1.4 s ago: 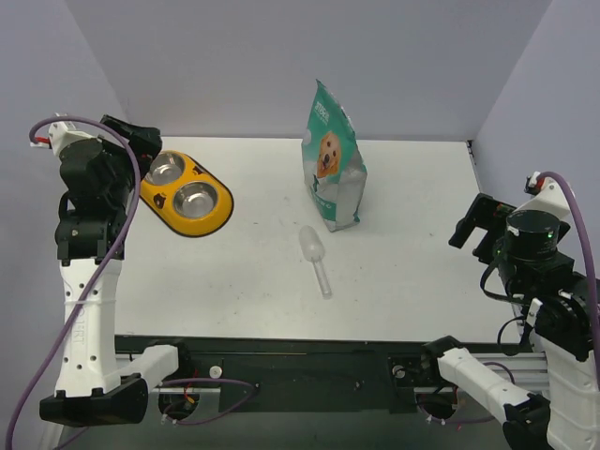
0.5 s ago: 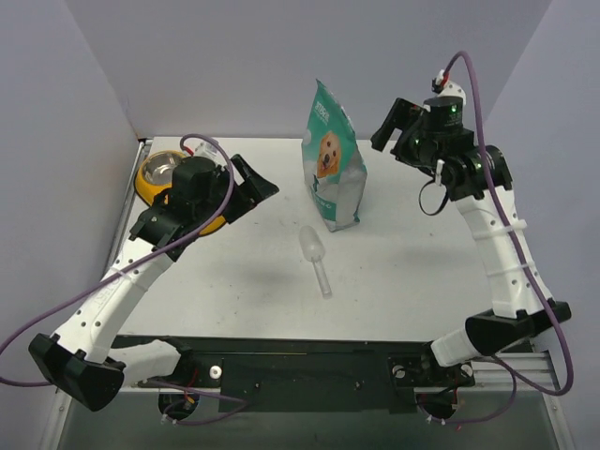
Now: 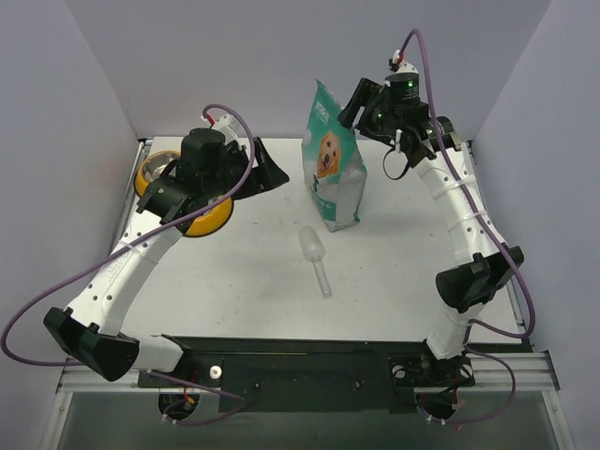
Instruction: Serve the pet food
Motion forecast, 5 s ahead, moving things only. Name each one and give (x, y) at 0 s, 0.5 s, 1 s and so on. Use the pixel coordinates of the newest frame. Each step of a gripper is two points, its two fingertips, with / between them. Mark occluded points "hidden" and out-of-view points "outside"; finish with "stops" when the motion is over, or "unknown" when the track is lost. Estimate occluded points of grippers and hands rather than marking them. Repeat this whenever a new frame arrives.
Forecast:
teal pet food bag: (334, 165) (334, 165) (334, 165) (344, 174) (352, 203) (360, 232) stops
robot's left gripper: (263, 185)/(287, 178) (258, 187)/(282, 181) (254, 187)/(278, 181) (259, 188)/(282, 180) (293, 189)/(312, 174) (326, 204)/(342, 188) (346, 196)/(366, 180) (341, 195)/(362, 183) (346, 194)/(367, 183) (348, 190)/(368, 180) (343, 188)/(363, 178)
robot's right gripper: (339, 119)/(362, 128) (342, 133)/(353, 133) (346, 137)/(348, 137) (355, 157)/(358, 156) (370, 196)/(373, 195) (376, 218)/(379, 218) (369, 207)/(382, 206) (371, 185)/(377, 185) (376, 184)/(379, 184) (371, 193)/(376, 193) (372, 187)/(378, 186)

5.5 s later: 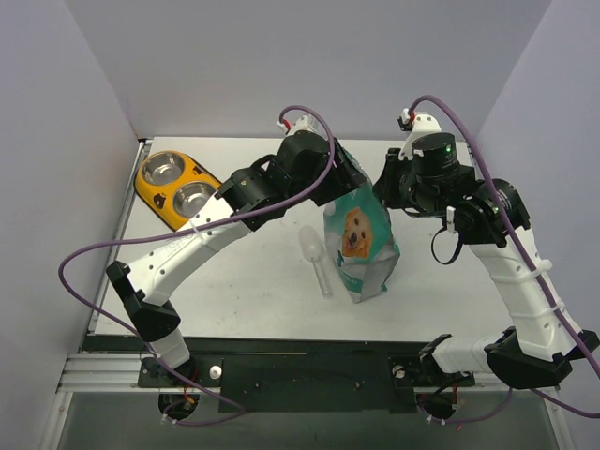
robot's left gripper: (345, 189)/(364, 180) (349, 193)/(369, 184) (348, 194)/(368, 185) (352, 192)/(363, 186) (358, 190)/(358, 189) (359, 189)/(359, 189) (355, 191)/(363, 186) (355, 193)/(362, 188) (359, 190)/(363, 188) (360, 191)/(365, 188) (357, 198)/(364, 194)
robot's right gripper: (374, 188)/(378, 188) (372, 190)/(374, 190) (372, 192)/(374, 191) (372, 191)/(375, 191) (367, 196)/(371, 196) (365, 198)/(371, 197) (365, 198)/(372, 197) (367, 198)/(371, 198) (372, 201)/(377, 200) stops

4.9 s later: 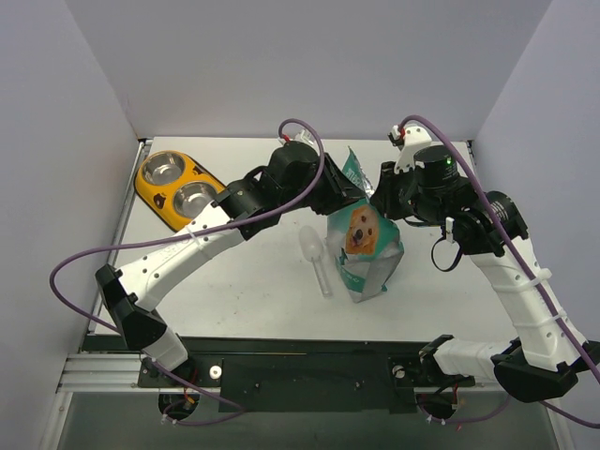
robot's left gripper: (356, 198)/(363, 194) (361, 197)/(368, 192) (363, 196)/(370, 191) (368, 192)/(368, 192) (367, 189)/(367, 189) (371, 186)/(371, 186) (350, 194)/(374, 180) (339, 191)/(354, 181) (351, 190)/(363, 180) (354, 192)/(364, 184) (358, 191)/(361, 188)

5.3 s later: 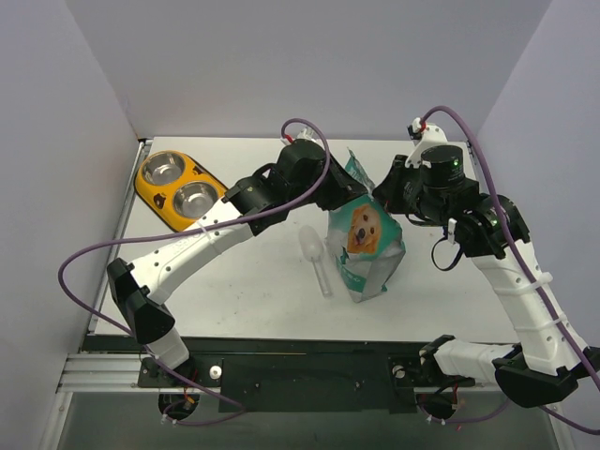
robot's right gripper: (373, 192)/(376, 192) (375, 192)/(377, 192) (375, 191)/(377, 191) (375, 189)/(380, 189) (372, 190)/(380, 189) (382, 188)/(385, 188) (384, 189)/(390, 188) (363, 191)/(405, 186) (378, 190)/(381, 190) (378, 191)/(380, 191) (389, 186)/(391, 186)

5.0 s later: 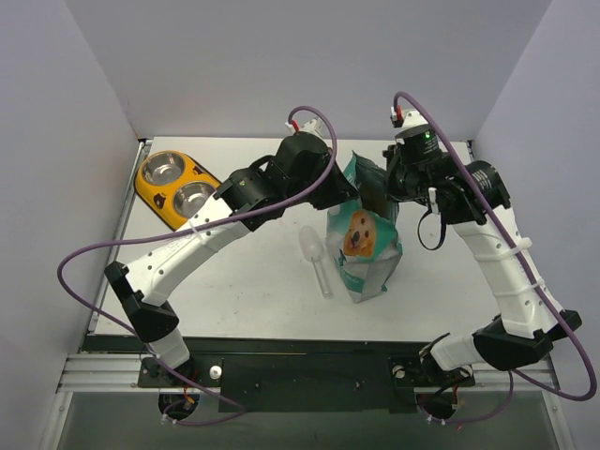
teal pet food bag: (364, 227) (364, 227) (367, 228) (389, 229) (383, 228) stops
robot's left gripper: (356, 194)/(356, 194) (357, 194)/(357, 194) (357, 195)/(357, 195) (407, 185)/(407, 185) (378, 187)/(378, 187) (382, 174)/(382, 174) (353, 184)/(374, 183) (299, 256)/(319, 253) (317, 271)/(330, 267) (311, 277)/(329, 272) (316, 274)/(319, 273)
robot's right gripper: (388, 186)/(391, 186) (382, 191)/(391, 189) (401, 185)/(404, 184) (470, 163)/(473, 164) (419, 177)/(452, 181) (423, 187)/(449, 192) (410, 191)/(441, 195) (427, 203)/(464, 209) (426, 208)/(462, 212) (427, 209)/(463, 212) (432, 210)/(468, 214)

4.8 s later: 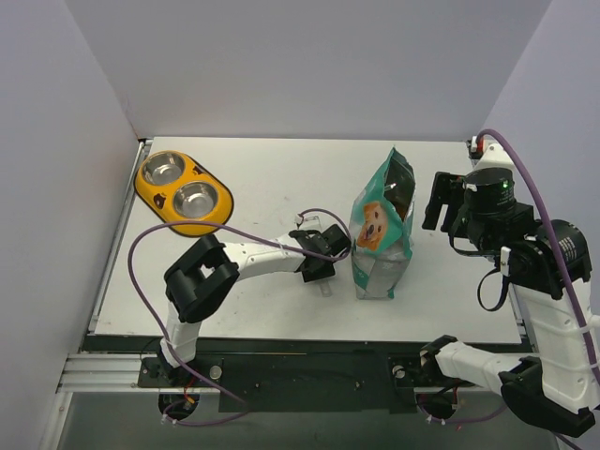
clear plastic scoop: (316, 258) (302, 247) (317, 185) (334, 150) (342, 159) (345, 165) (360, 175) (368, 178) stops
robot's left gripper: (314, 277)/(325, 274) (305, 263)/(309, 261) (317, 202)/(319, 201) (342, 186)/(338, 186) (341, 197)/(337, 195) (342, 197)/(337, 196) (321, 189)/(338, 199) (334, 201)/(351, 205) (341, 198)/(350, 200) (350, 202)/(357, 203) (354, 201)/(361, 202)
robot's right gripper: (429, 210)/(465, 213) (430, 204)/(467, 208) (377, 181)/(406, 185) (350, 152)/(363, 158) (345, 127)/(348, 133) (344, 136)/(344, 137) (373, 159)/(375, 161) (379, 165)/(381, 167) (389, 166)/(391, 168) stops

